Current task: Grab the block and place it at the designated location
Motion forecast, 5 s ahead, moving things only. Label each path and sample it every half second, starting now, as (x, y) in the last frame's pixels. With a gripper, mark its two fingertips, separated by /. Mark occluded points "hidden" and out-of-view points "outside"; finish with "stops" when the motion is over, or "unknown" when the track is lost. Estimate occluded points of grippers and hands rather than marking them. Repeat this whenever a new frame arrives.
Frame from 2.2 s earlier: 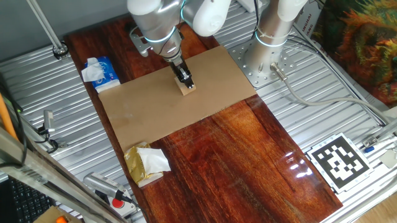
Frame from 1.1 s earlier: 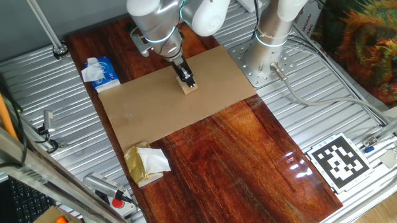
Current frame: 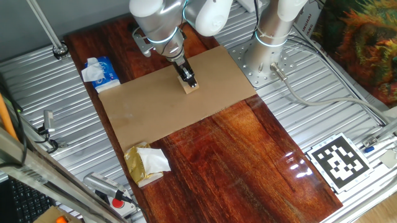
gripper: (193, 86)/(186, 77) (192, 86)/(186, 77) (193, 86)/(186, 77) (194, 87)/(184, 74) (193, 87)/(184, 74) (181, 84)/(173, 71) (174, 78)/(165, 64) (161, 72)/(154, 61) (155, 73)/(148, 62) (153, 72)/(149, 65) (150, 70)/(150, 69)

